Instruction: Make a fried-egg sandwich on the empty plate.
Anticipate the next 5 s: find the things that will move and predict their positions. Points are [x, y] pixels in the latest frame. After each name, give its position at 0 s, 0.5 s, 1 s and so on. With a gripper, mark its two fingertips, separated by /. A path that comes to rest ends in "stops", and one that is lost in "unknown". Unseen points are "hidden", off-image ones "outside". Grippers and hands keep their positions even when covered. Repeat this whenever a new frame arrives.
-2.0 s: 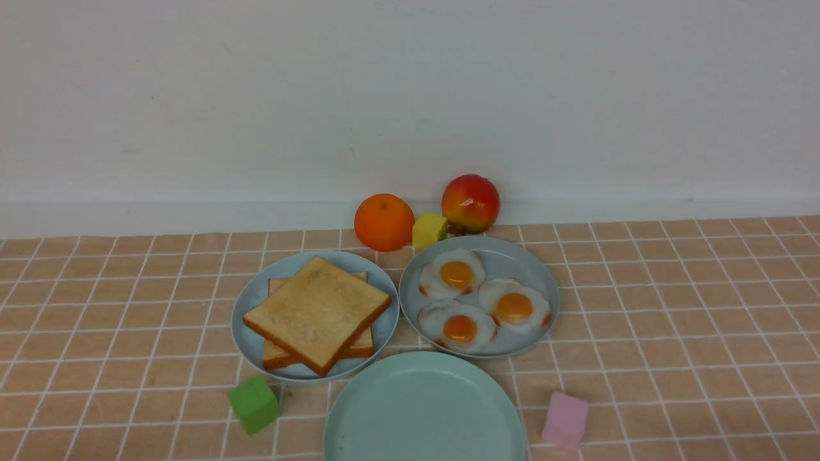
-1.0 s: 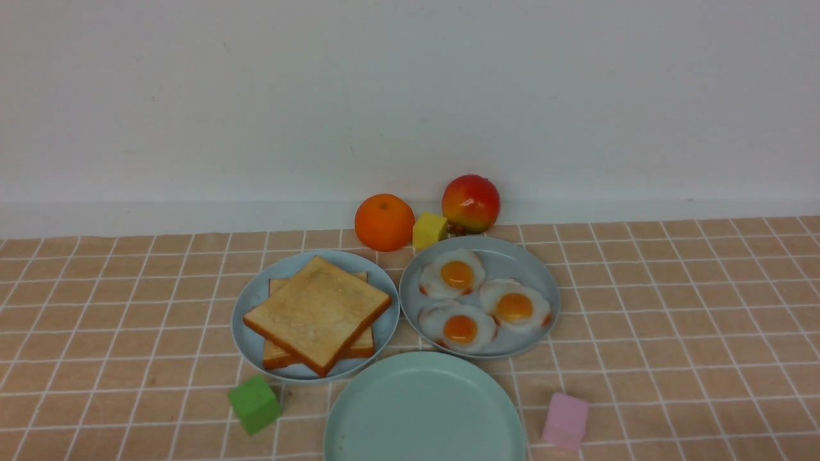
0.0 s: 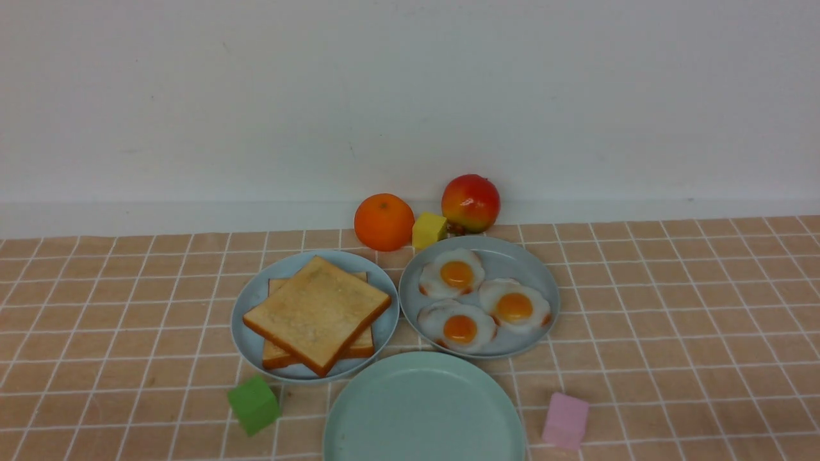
slice of toast: [316, 312] [316, 312] [316, 312] [316, 312] [318, 313] [319, 314] [320, 314] [320, 306] [392, 311] [422, 417] [424, 432]
robot's left gripper: outside outside outside/[10, 191] [173, 324]/[197, 307] [264, 336]/[298, 312] [261, 345]/[291, 320] [270, 340]/[288, 325] [269, 311]/[275, 306] [334, 288]/[339, 287] [364, 396]/[373, 393] [330, 316]/[379, 307]
robot's right gripper: outside outside outside [687, 352]/[712, 357] [673, 348]/[697, 351] [673, 348]/[697, 351] [673, 348]/[697, 351] [673, 348]/[697, 351] [673, 343]/[697, 346] [678, 331]/[702, 334] [632, 227]/[667, 230]

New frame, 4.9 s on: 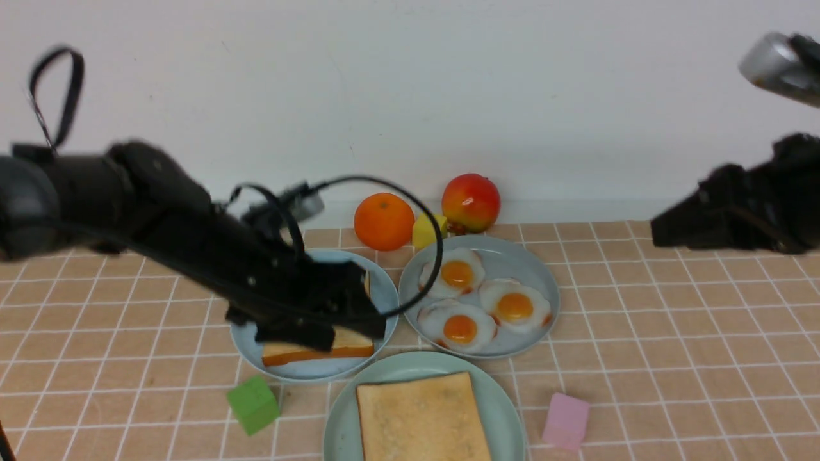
fried egg: [515, 305] [515, 305] [515, 305] [515, 305] [515, 305] [513, 305] [508, 292] [512, 247] [459, 371] [419, 426] [420, 426]
fried egg: [457, 325] [457, 325] [457, 325] [457, 325] [457, 325] [455, 325] [447, 317] stops
robot's left gripper: [337, 346]/[381, 335] [311, 282]/[339, 288] [279, 357]/[279, 357] [336, 392]/[336, 392] [325, 385]/[325, 385] [323, 388]/[323, 388] [322, 388]/[323, 389] [315, 390]/[318, 392] [295, 384]/[299, 388] [313, 339]/[321, 343] [226, 325]/[254, 321]
robot's right gripper: [654, 234]/[685, 237] [550, 272]/[587, 268] [482, 294]/[516, 282] [498, 272]/[519, 262] [508, 281]/[521, 274] [503, 286]/[513, 276] [506, 284]/[507, 283] [527, 167]/[529, 166] [478, 332]/[480, 331] [437, 392]/[465, 377] [563, 304]/[615, 273]

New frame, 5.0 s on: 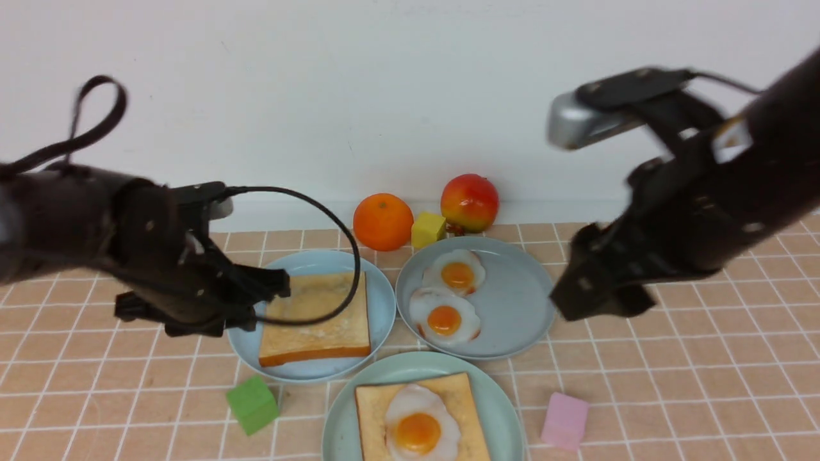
slice of toast: [315, 318] [316, 318] [320, 292] [347, 266] [451, 397] [433, 412] stops
robot's left gripper: [226, 325]/[254, 321] [268, 330]/[301, 326] [270, 317]/[290, 315] [290, 227]/[298, 225] [387, 402]/[396, 399] [376, 442]/[387, 437] [315, 447]/[381, 430] outside outside [10, 449]/[10, 449] outside
robot's right gripper: [563, 304]/[615, 273] [592, 328]/[634, 301] [605, 391]/[645, 365] [730, 378]/[764, 360] outside outside outside outside stops

